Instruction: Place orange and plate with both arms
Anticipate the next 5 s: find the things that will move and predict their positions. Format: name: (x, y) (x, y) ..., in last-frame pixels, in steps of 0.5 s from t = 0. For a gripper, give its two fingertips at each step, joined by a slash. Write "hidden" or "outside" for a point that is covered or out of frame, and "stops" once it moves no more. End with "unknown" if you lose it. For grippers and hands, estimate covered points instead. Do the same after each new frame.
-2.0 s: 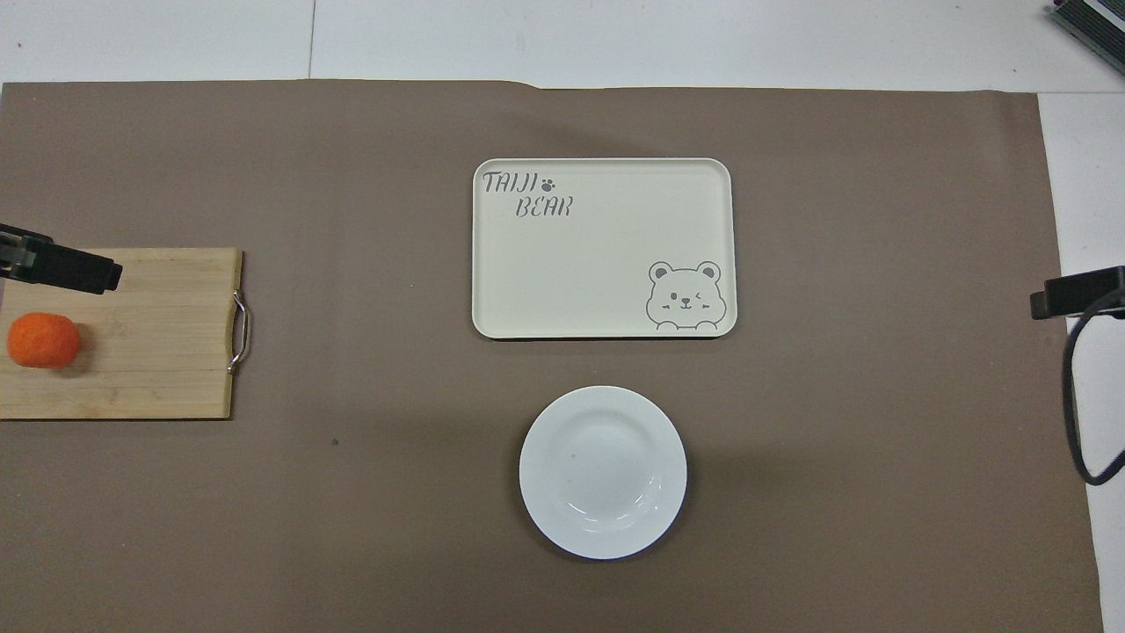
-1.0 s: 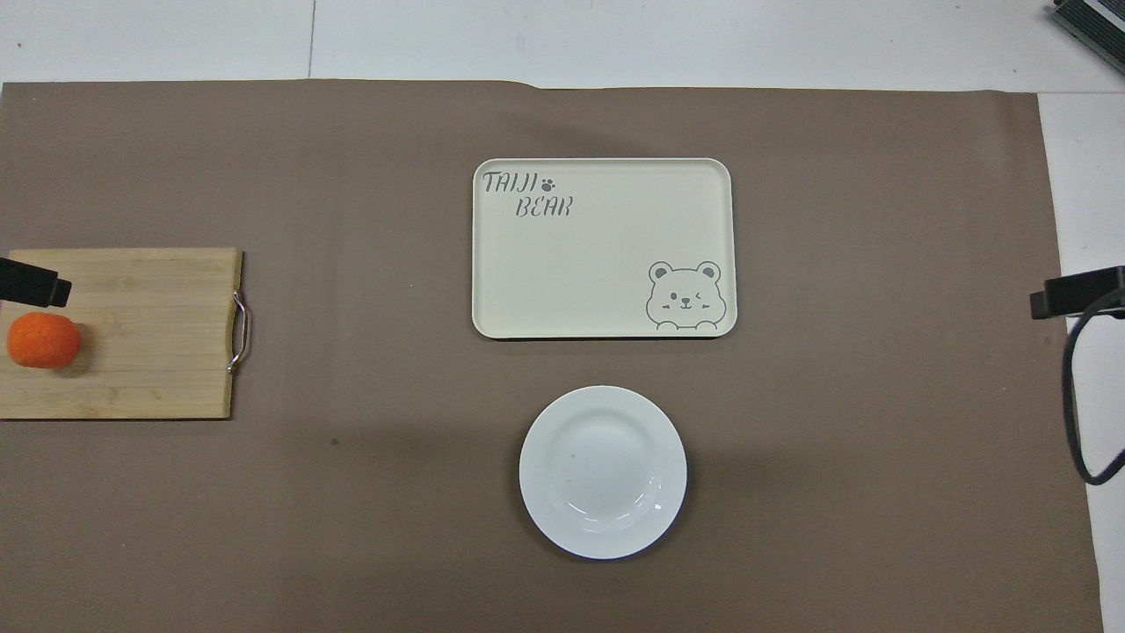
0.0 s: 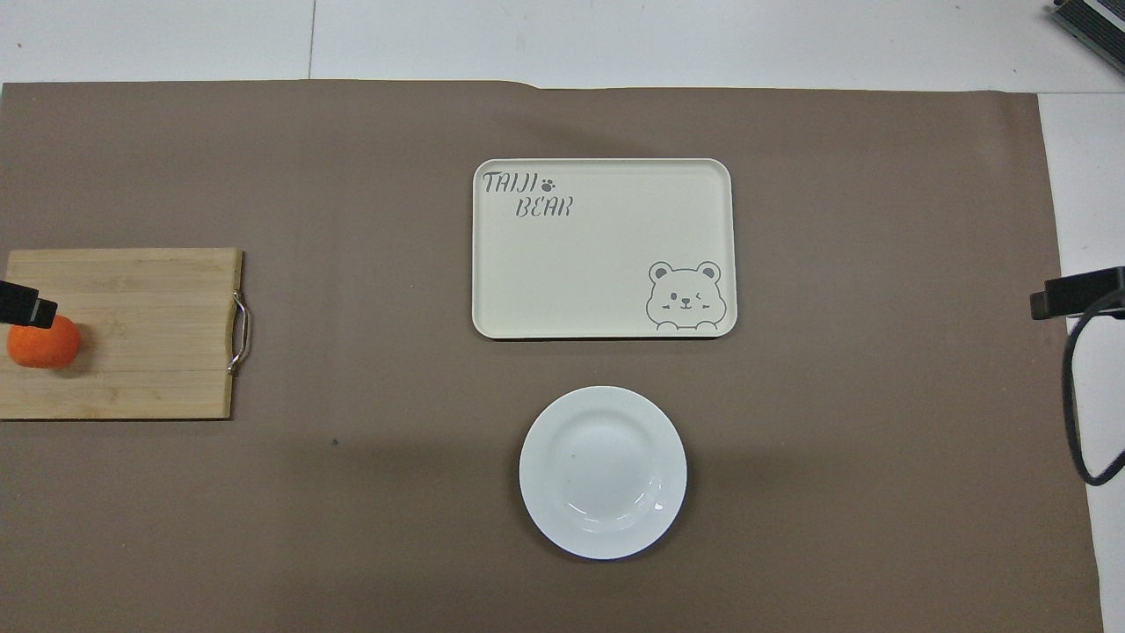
robot's left gripper: (38, 312)/outside (27, 319)/outside (17, 319)/outside (17, 320)/outside (17, 320)/outside (17, 321)/outside (17, 321)/outside (24, 321)/outside (1, 324)/outside outside (9, 308)/outside

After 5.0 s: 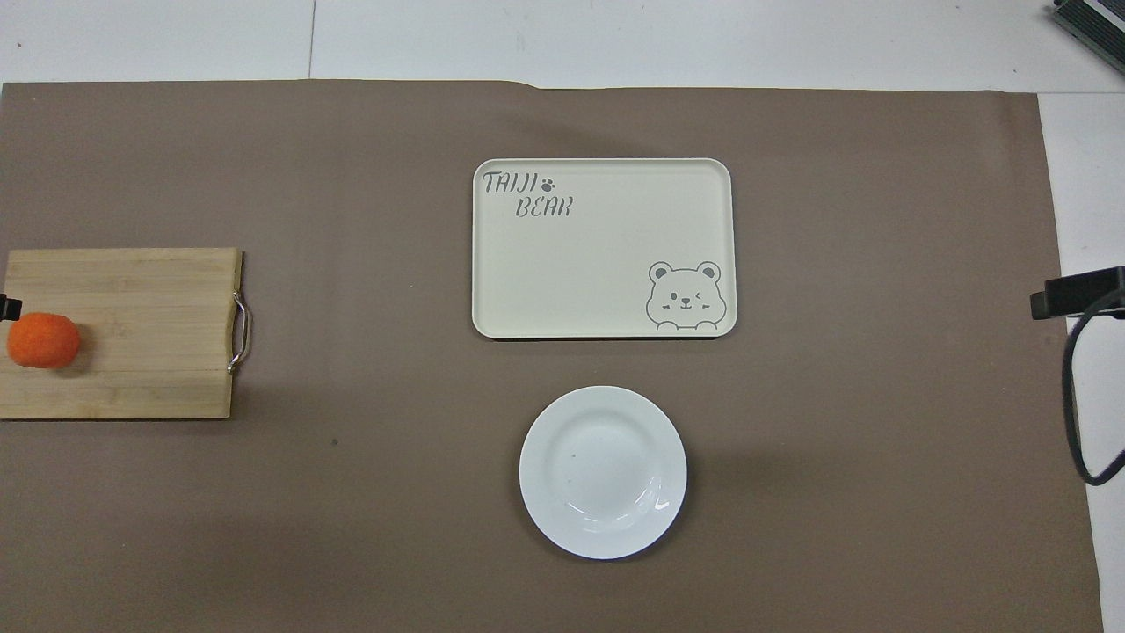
orange: (44, 339) (44, 339) (44, 339) (44, 333) (84, 306) (220, 295) (410, 339) hidden (593, 450) stops
robot's left gripper: (10, 309)/outside (44, 313)/outside (61, 338)/outside (69, 349)/(19, 336) (86, 310)/(33, 290) (242, 311)/(199, 278) (447, 351)/(397, 328) (588, 440)/(535, 424) (620, 462)/(567, 449) (627, 461)/(564, 446) (542, 377)/(472, 365)

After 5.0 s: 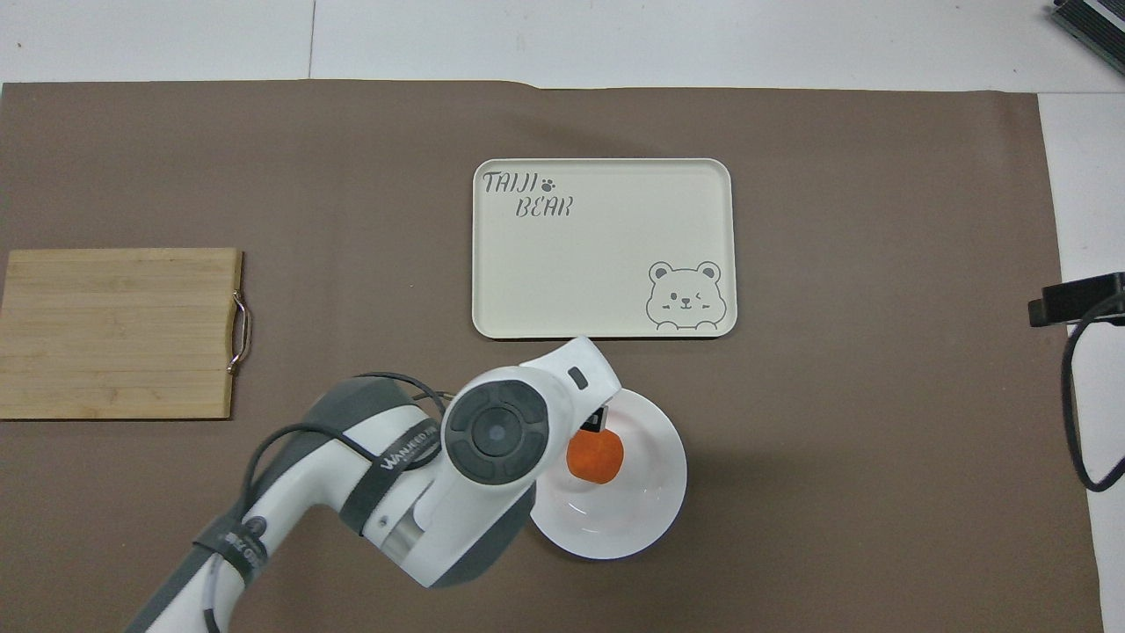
robot's left gripper: (551, 384)/(481, 372) (327, 315)/(246, 293) (139, 281)/(38, 262) (112, 262)/(7, 244) (111, 301)/(8, 282) (97, 327)/outside stops
robot's right gripper: outside/(1039, 313) outside/(1033, 317) (1093, 318)/(1010, 317) (1025, 324)/(956, 315) (944, 329)/(891, 316) (869, 355)/(832, 343) (808, 399)/(783, 394) (759, 428)/(739, 429) (716, 447)/(694, 453) (696, 452)/(674, 457) (675, 461)/(650, 466)

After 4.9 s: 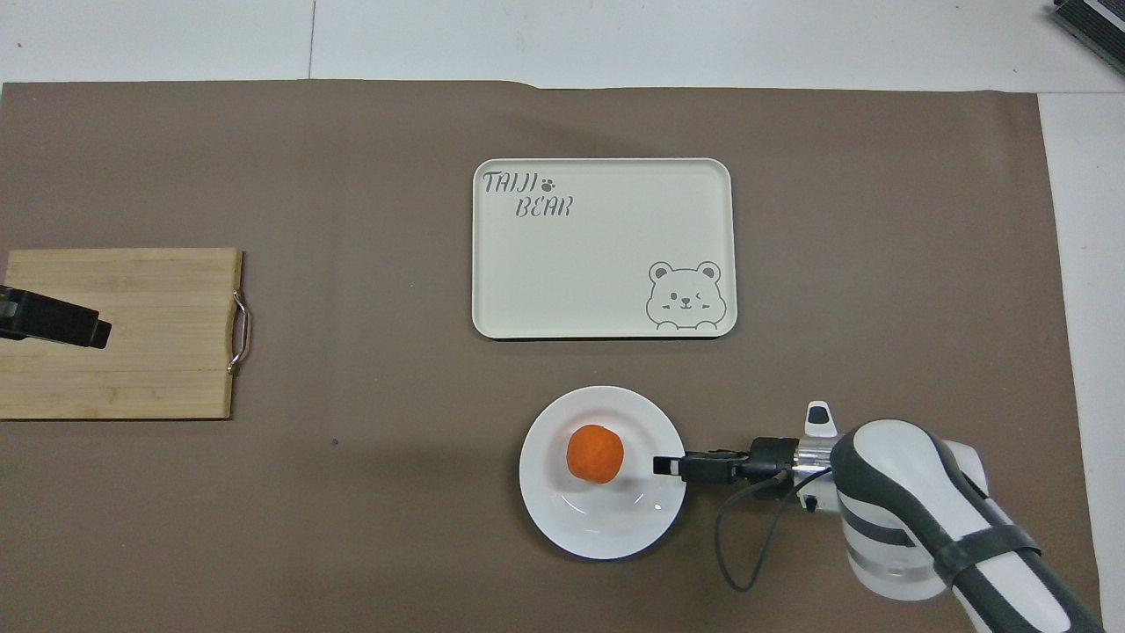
orange: (594, 454) (594, 454) (594, 454) (569, 449) (561, 436) (557, 428) (600, 370) (620, 312) (615, 266) (604, 243) (590, 231)
white round plate: (603, 471) (603, 471) (603, 471) (596, 470) (590, 455) (582, 442) (587, 360) (594, 296) (596, 262) (595, 248) (598, 251)
robot's right gripper: (681, 459)/(656, 464) (673, 464)/(648, 469) (660, 465)/(649, 467) (656, 463)/(655, 464) (652, 448)/(651, 448) (643, 424)/(642, 424) (645, 370)/(644, 370) (658, 299)/(657, 298) (658, 260)/(657, 259) stops

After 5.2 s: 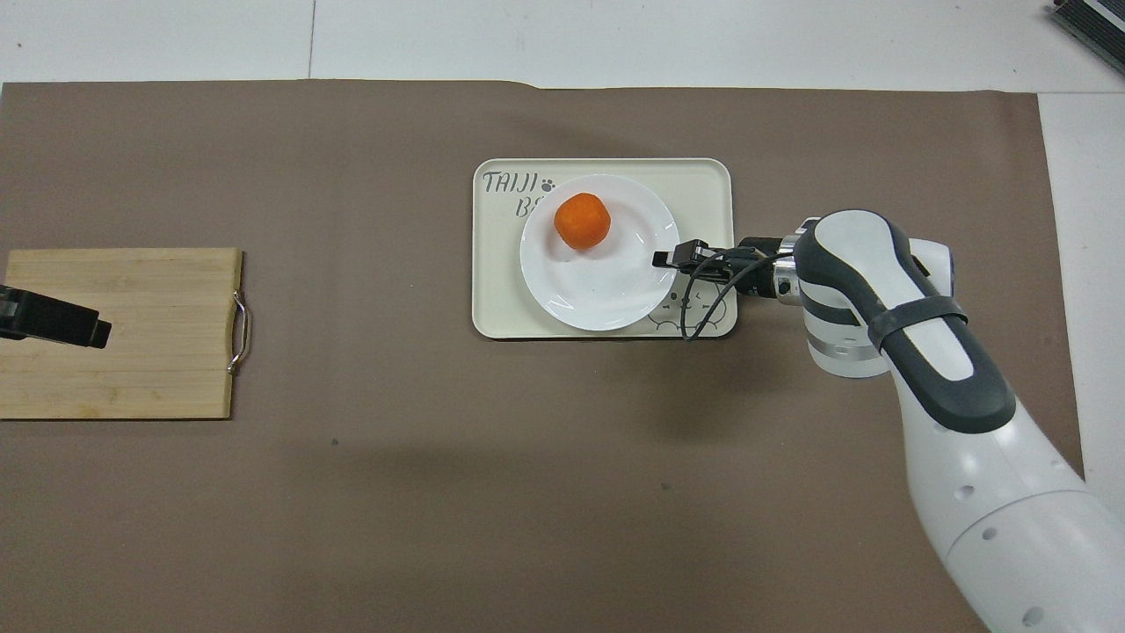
orange: (582, 220) (597, 220) (627, 245) (636, 248) stops
robot's right gripper: (657, 262)/(656, 261) (675, 263)/(656, 252) (718, 252)/(677, 244) (766, 240)/(713, 236) (840, 285)/(774, 278) (926, 323)/(853, 314) (992, 361)/(918, 347) (1052, 370)/(974, 359) (1096, 340)/(1009, 332) outside/(1067, 327) outside/(1065, 344)

